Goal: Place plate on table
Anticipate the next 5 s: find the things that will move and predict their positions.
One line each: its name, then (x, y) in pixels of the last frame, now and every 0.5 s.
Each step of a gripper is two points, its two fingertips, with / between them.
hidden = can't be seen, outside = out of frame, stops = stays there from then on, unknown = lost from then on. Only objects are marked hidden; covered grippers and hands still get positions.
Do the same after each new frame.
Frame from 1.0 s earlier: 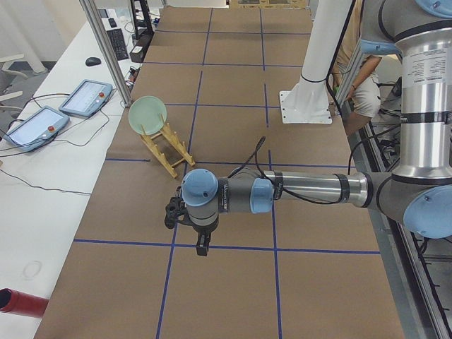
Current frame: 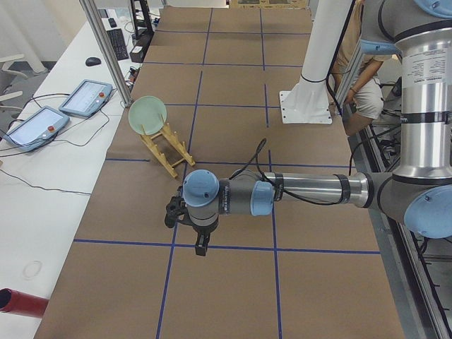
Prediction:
pale green plate: (148, 115) (148, 115) (148, 115) (148, 115) (148, 115) (148, 115) (150, 108) (156, 94) (173, 96) (199, 110) (225, 123)
black robot gripper: (201, 256)/(201, 253) (180, 200)/(180, 197) (160, 146)/(160, 143) (150, 119)/(152, 116) (148, 115)/(151, 113) (148, 111)/(150, 109) (152, 100)/(154, 99) (160, 82)/(162, 81) (176, 83)/(178, 82) (197, 98)/(199, 97) (218, 113)/(220, 111)

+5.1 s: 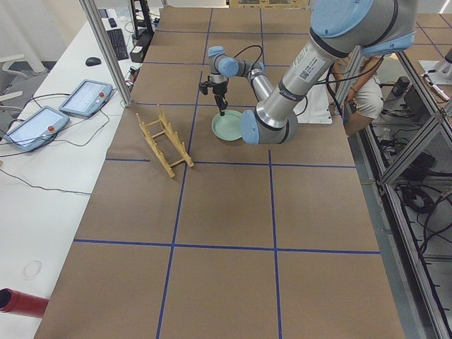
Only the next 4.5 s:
black robot gripper: (222, 115)/(223, 114) (202, 118)/(202, 116) (181, 120)/(181, 118) (181, 158)/(181, 156) (185, 205)/(185, 203) (189, 250)/(189, 247) (191, 254)/(191, 251) (194, 256)/(194, 253) (197, 257)/(197, 254) (201, 258)/(201, 255)

